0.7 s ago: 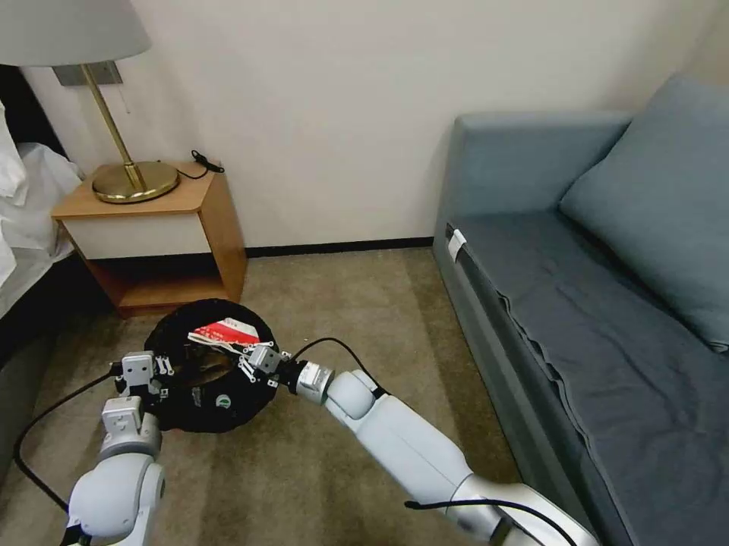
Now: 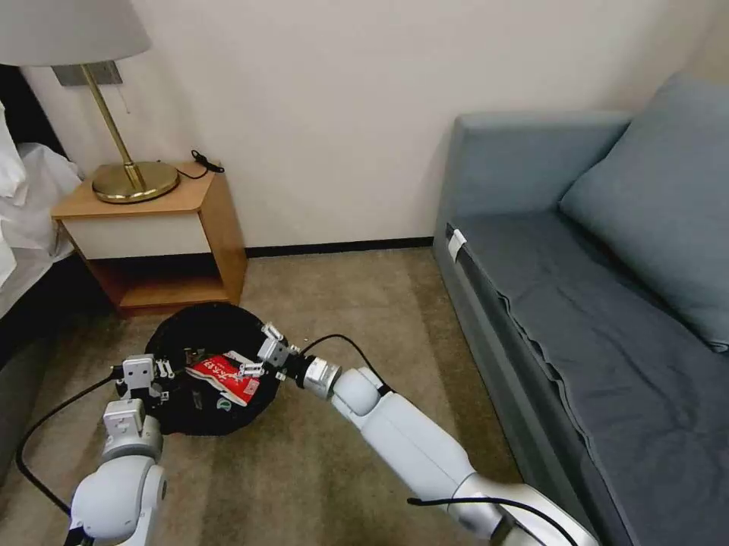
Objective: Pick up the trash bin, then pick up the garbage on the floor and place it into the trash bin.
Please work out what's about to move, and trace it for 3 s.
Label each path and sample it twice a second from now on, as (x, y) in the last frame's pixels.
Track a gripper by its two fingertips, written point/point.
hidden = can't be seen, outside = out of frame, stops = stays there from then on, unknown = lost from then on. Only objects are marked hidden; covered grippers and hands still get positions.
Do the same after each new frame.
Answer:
trash bin with black liner: (213, 369) (199, 364) (178, 366) (166, 365) (172, 372) stops
red and white wrapper: (224, 377) (215, 369) (197, 366) (189, 361) (185, 375) (179, 383) (175, 384)
robot's left gripper: (157, 348)/(159, 347) (143, 345)/(145, 345) (111, 355)/(113, 354) (100, 365)/(101, 363) (119, 391)/(120, 389) (119, 405)/(129, 392) (73, 412)/(114, 380)
robot's right gripper: (245, 324)/(225, 357) (311, 278)/(280, 307) (352, 323)/(325, 348) (359, 338)/(333, 364) (353, 340)/(328, 367) stops

